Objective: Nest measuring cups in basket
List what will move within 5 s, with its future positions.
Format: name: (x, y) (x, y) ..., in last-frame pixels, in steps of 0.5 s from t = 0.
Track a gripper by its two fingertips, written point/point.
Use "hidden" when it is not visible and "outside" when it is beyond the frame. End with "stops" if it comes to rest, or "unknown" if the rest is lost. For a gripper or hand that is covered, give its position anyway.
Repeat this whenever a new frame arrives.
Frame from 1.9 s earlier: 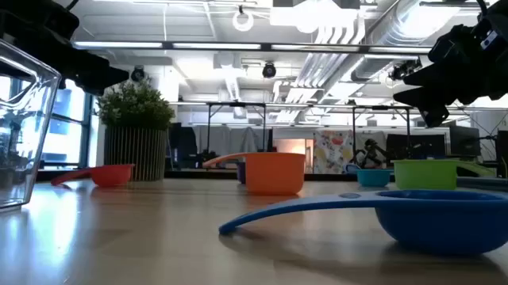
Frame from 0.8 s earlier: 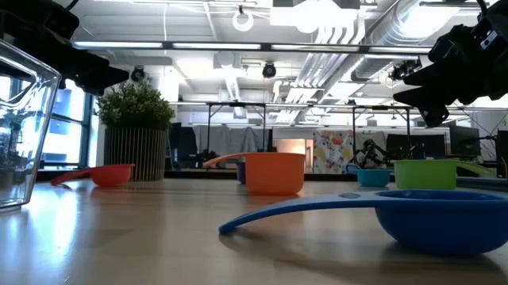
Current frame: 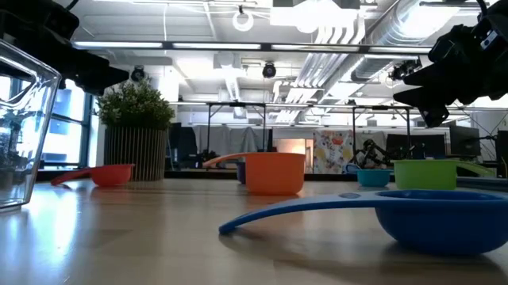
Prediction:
robot's left gripper: (128, 76)/(109, 66) (128, 76)/(109, 66) (128, 77)/(110, 64) (127, 80)/(111, 60) (126, 81)/(112, 56) stops
robot's right gripper: (403, 85)/(394, 100) (403, 85)/(394, 100) (403, 85)/(394, 100) (403, 85)/(394, 100) (400, 83)/(393, 100) (391, 61)/(387, 82) outside/(393, 9) outside (362, 30)/(372, 48) (326, 72)/(340, 89) (281, 53)/(294, 74)

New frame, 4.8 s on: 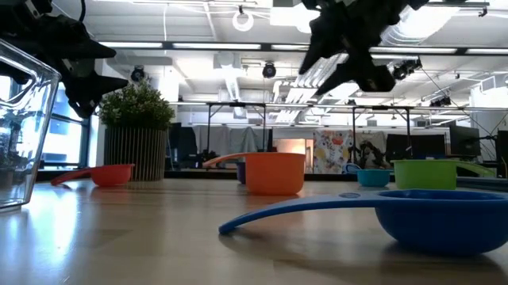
orange measuring cup: (271, 172) (271, 172) (271, 172) (271, 172) (273, 172) (282, 172) (287, 168) (294, 168) (303, 170) (312, 172) (312, 172)
robot's right gripper: (300, 76)/(315, 95) (265, 22)/(277, 41) (284, 92)/(302, 103) (292, 144)/(314, 150) (298, 165)/(320, 169) (310, 169)/(314, 170) (309, 168)/(310, 168) (296, 152)/(296, 152) (303, 164)/(303, 164) (303, 164)/(303, 164) (297, 152)/(298, 153)

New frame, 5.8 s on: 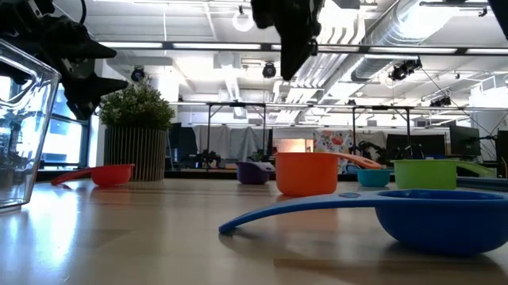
robot's left gripper: (127, 84)/(116, 57) (126, 85)/(116, 57) (130, 87)/(124, 61) (134, 82)/(131, 53) (138, 64)/(134, 35) (139, 67)/(135, 38) (139, 71)/(138, 43) stops
robot's right gripper: (286, 76)/(288, 79) (322, 34)/(323, 38) (361, 2)/(362, 6) (388, 10)/(390, 13) (401, 48)/(404, 52) (402, 89)/(404, 93) (411, 113)/(408, 117) (406, 133)/(404, 135) (398, 140)/(390, 140) (409, 164)/(399, 162) (413, 173)/(412, 172)

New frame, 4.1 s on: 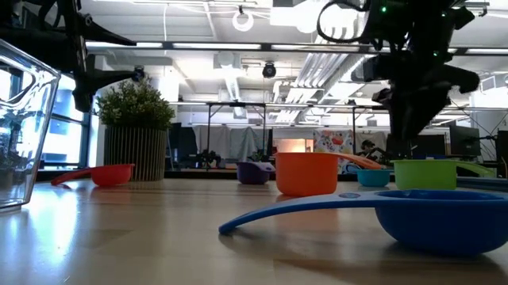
green measuring cup: (431, 176) (432, 175) (432, 175) (407, 158) (335, 102) (302, 70) (296, 69) (302, 102) (309, 135) (310, 140) (312, 156)
robot's left gripper: (139, 72)/(138, 46) (139, 73)/(138, 46) (139, 72)/(138, 46) (139, 75)/(138, 50) (138, 81)/(138, 56) (137, 84)/(138, 60) (137, 86)/(137, 61) (137, 86)/(137, 61) (137, 88)/(137, 64) stops
robot's right gripper: (406, 145)/(396, 144) (411, 168)/(400, 166) (414, 172)/(414, 172) (401, 152)/(401, 152) (343, 105)/(343, 106) (305, 76)/(305, 76) (315, 93)/(315, 93) (321, 121)/(321, 121) (323, 133)/(323, 133) (325, 139)/(325, 139) (320, 138)/(329, 140)

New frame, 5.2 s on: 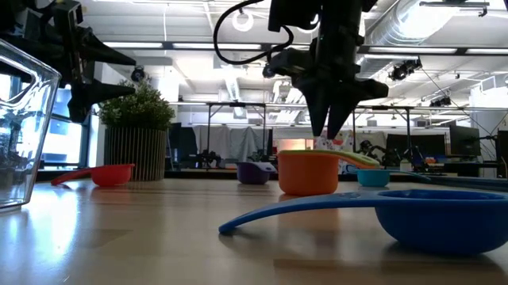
robot's left gripper: (136, 89)/(137, 65) (136, 88)/(136, 64) (136, 88)/(136, 64) (136, 88)/(136, 64) (136, 88)/(136, 64) (136, 83)/(134, 56) (143, 51)/(142, 23) (165, 27)/(171, 2) (206, 43)/(217, 23) (233, 76)/(247, 60) (238, 123)/(254, 110)
robot's right gripper: (319, 137)/(331, 139) (363, 136)/(374, 136) (363, 154)/(374, 153) (359, 158)/(370, 158) (358, 158)/(370, 158) (356, 149)/(368, 150) (342, 103)/(352, 105) (345, 73)/(352, 76) (351, 75)/(357, 77) (355, 77)/(360, 78) (355, 77)/(360, 78)

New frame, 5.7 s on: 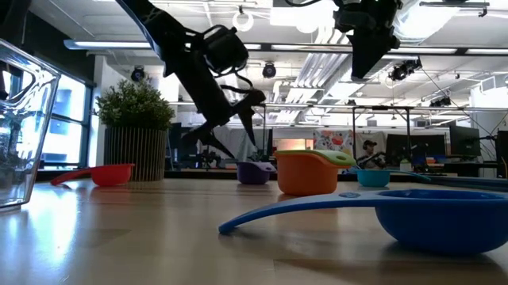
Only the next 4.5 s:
purple measuring cup: (254, 173) (254, 173) (254, 173) (255, 172) (259, 168) (263, 164) (271, 156) (288, 114) (281, 84) (256, 64)
robot's left gripper: (236, 157)/(254, 146) (233, 172)/(251, 161) (231, 172)/(248, 163) (234, 169)/(242, 165) (234, 168)/(240, 166) (237, 167)/(238, 167) (258, 154)/(259, 154) (274, 116)/(274, 116) (270, 88)/(270, 88) (245, 72)/(245, 72)
robot's right gripper: (355, 77)/(359, 78) (356, 77)/(360, 78) (356, 77)/(360, 78) (356, 77)/(360, 78) (356, 77)/(360, 78) (356, 77)/(360, 78) (356, 77)/(360, 78) (355, 74)/(360, 76) (336, 39)/(343, 46) outside

